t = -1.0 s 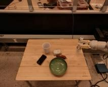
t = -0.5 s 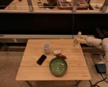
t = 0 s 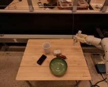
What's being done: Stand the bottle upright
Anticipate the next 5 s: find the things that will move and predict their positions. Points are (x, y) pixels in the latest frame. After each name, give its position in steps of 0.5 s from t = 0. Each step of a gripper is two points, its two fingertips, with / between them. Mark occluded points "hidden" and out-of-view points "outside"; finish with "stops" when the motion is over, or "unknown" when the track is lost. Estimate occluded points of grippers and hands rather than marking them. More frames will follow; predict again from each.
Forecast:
clear plastic bottle: (77, 38) (77, 38) (77, 38) (78, 39) (78, 40) (78, 41) (79, 43) (79, 46) (79, 47) stops
robot's right gripper: (78, 37)/(78, 38) (78, 37)/(78, 38) (78, 37)/(78, 38) (79, 36)/(79, 37) (80, 36)/(80, 36) (79, 39)/(79, 39) (80, 42)/(79, 42) (80, 44)/(80, 44) (80, 45)/(79, 45) (81, 44)/(78, 47) (83, 43)/(77, 49)

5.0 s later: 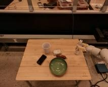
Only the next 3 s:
robot's right gripper: (83, 43)/(77, 49) (83, 43)/(77, 49) (84, 43)/(78, 48) (84, 43)/(78, 48) (84, 43)/(78, 48) (84, 43)/(78, 48) (87, 43)/(80, 48)

